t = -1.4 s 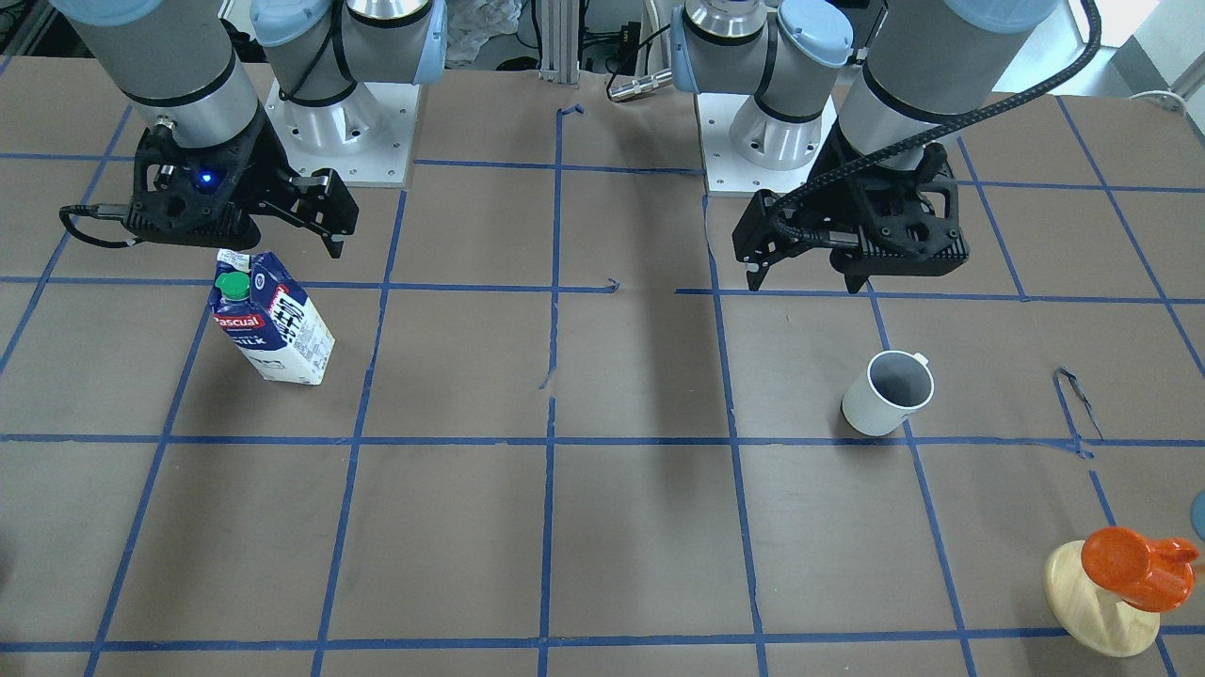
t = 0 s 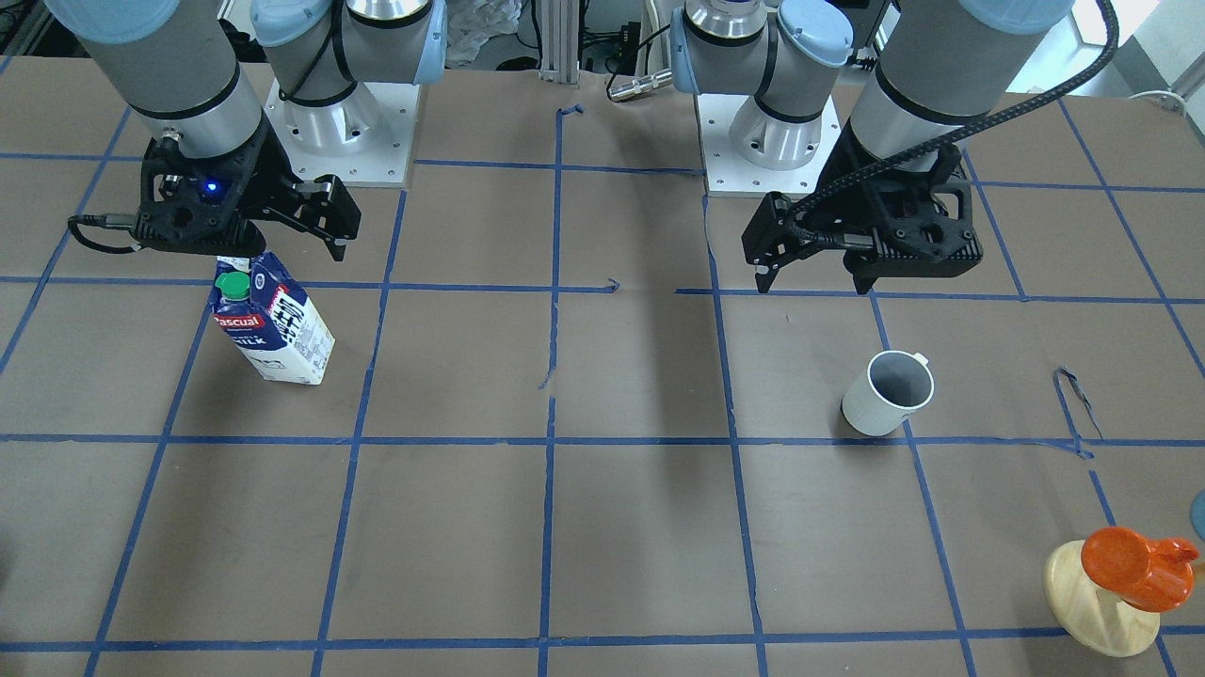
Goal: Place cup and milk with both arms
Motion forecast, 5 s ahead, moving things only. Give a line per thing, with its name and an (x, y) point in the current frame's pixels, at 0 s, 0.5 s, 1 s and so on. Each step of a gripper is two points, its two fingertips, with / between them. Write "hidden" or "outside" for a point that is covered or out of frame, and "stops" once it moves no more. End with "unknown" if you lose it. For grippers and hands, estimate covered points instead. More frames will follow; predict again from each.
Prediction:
white mug: (887, 393) (887, 393) (887, 393) (887, 393) (887, 393) (887, 393) (887, 393) (887, 393) (887, 393) (888, 400) (862, 410)
robot's left gripper: (853, 287)/(764, 286) (853, 286)/(765, 286) (853, 287)/(764, 286) (854, 286)/(766, 286) (853, 286)/(765, 285) (867, 292)/(779, 290) (899, 343)/(818, 333) (902, 375)/(834, 365) (884, 373)/(835, 366) (869, 381)/(865, 381) (854, 395)/(851, 394)
robot's right gripper: (337, 253)/(248, 246) (342, 261)/(254, 255) (340, 265)/(253, 259) (340, 264)/(253, 258) (340, 264)/(253, 258) (340, 264)/(254, 258) (327, 266)/(240, 259) (285, 271)/(197, 259) (263, 261)/(173, 246) (267, 261)/(178, 247) (271, 265)/(187, 251)

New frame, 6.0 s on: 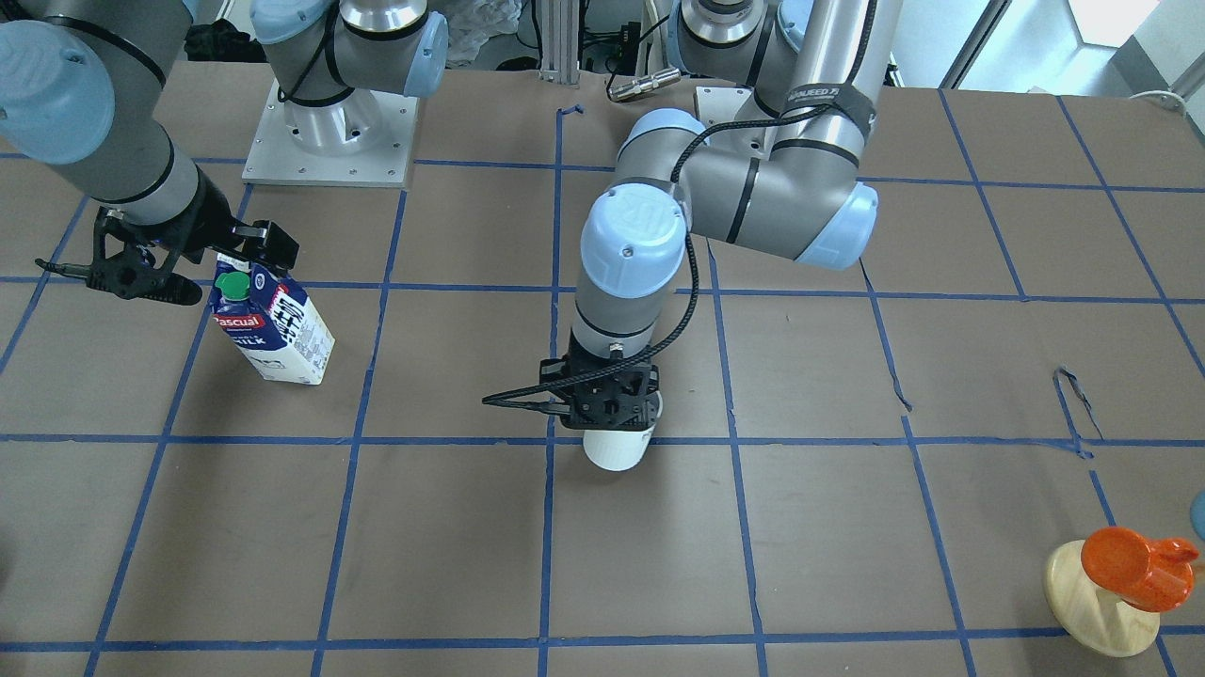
blue and white milk carton: (273, 322) (273, 322) (269, 328) (262, 338) (255, 348) (319, 373) (389, 392) (446, 397) (476, 401) stops
white mug: (619, 427) (575, 412) (556, 406) stops
robot's left gripper: (597, 410)/(594, 410) (533, 390)/(530, 389) (548, 402)/(511, 400) (663, 423)/(584, 421) (768, 357)/(685, 350) (800, 276)/(712, 269) (814, 257)/(726, 251) (826, 262)/(735, 256) (837, 262)/(747, 258) (847, 264)/(758, 261) (848, 264)/(758, 262)
robot's right gripper: (281, 268)/(203, 255) (283, 275)/(207, 263) (283, 283)/(207, 274) (266, 295)/(227, 292) (248, 307)/(219, 305) (294, 332)/(266, 333) (417, 360)/(389, 360) (466, 368)/(439, 369) (479, 372)/(450, 374) (496, 377)/(423, 382) (441, 341)/(355, 344)

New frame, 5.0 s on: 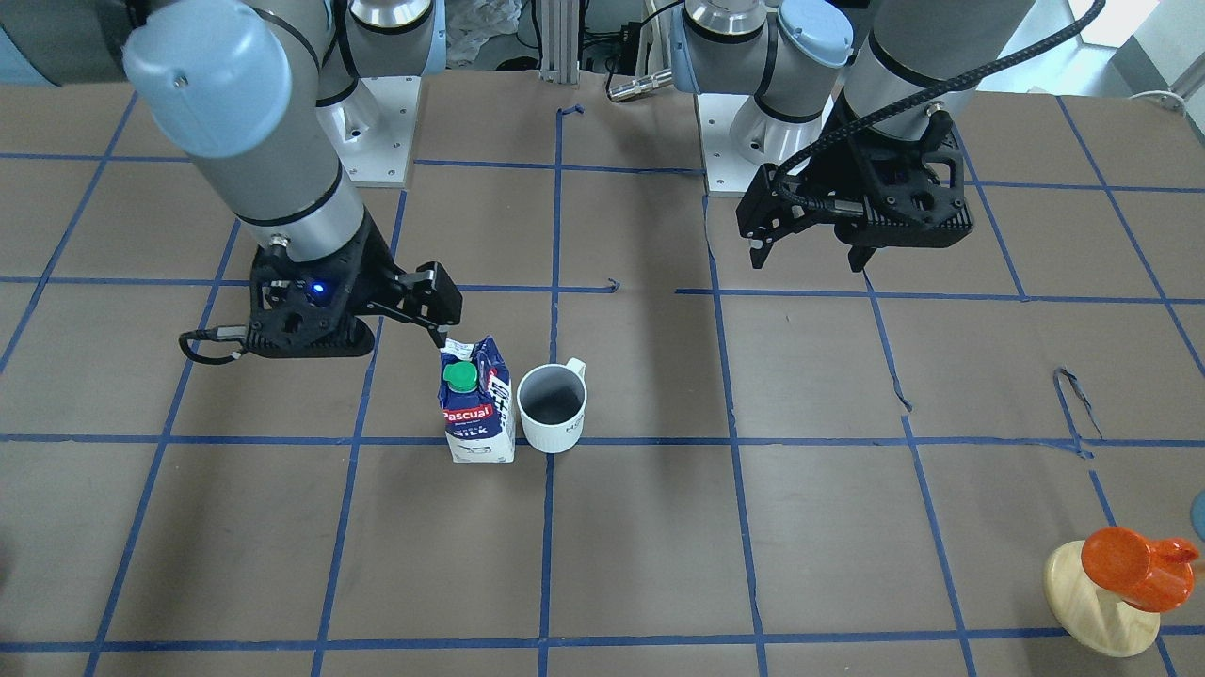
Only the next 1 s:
robot's right gripper: (436, 339)/(349, 341) (357, 276)/(261, 277) (337, 265)/(240, 264)

